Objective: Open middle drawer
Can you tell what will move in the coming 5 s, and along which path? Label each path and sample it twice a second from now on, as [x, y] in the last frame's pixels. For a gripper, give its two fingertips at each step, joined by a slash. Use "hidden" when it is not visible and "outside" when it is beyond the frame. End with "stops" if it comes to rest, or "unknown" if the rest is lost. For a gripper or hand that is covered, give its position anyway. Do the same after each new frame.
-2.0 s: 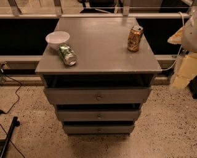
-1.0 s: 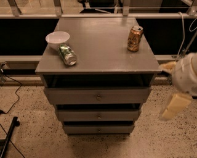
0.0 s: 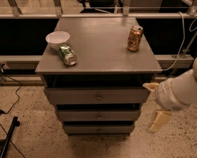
robot gripper: [143, 85]/[150, 131] [139, 97]/[141, 141] [139, 105]/[139, 148] [130, 104]/[132, 143] [119, 109]/[122, 144] [119, 109]/[121, 144] [116, 109]/[119, 143] [118, 110]/[120, 141] [120, 111]/[121, 140] [121, 108]/[121, 138] [121, 106]/[121, 135]

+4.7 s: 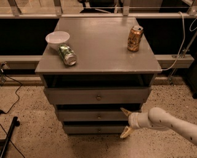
grey wooden drawer: [98, 113] [98, 113] [98, 113] [98, 113] [98, 114] [98, 115] [98, 117] [98, 119] stops
robot gripper: [121, 108]/[121, 137] [121, 105]/[121, 134] [120, 105]/[121, 131] [119, 106]/[120, 128] [118, 107]/[117, 124] [117, 111]/[117, 121] [117, 114]/[117, 124] [117, 117]/[118, 131] [117, 112]/[120, 136] [119, 108]/[121, 137] [119, 112]/[122, 139]

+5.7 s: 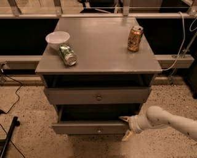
grey wooden drawer: [98, 119] [98, 122] [98, 127] [98, 128] stops
robot gripper: [119, 117]/[123, 140] [119, 124]/[122, 141] [120, 134]/[123, 146] [120, 132]/[128, 152] [119, 116]/[130, 151] [118, 108]/[126, 141] [119, 109]/[123, 132] [121, 114]/[122, 127] [121, 122]/[122, 130] [122, 129]/[122, 132] [122, 134]/[123, 136]

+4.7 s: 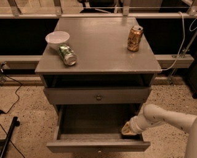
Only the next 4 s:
robot gripper: [122, 131]/[123, 133] [122, 135]/[123, 137] [122, 139]/[123, 141] [123, 140]/[124, 142] [123, 140]/[124, 142] [123, 140]/[124, 142] [123, 140]/[124, 142] [123, 137]/[126, 144] [124, 128]/[130, 150]

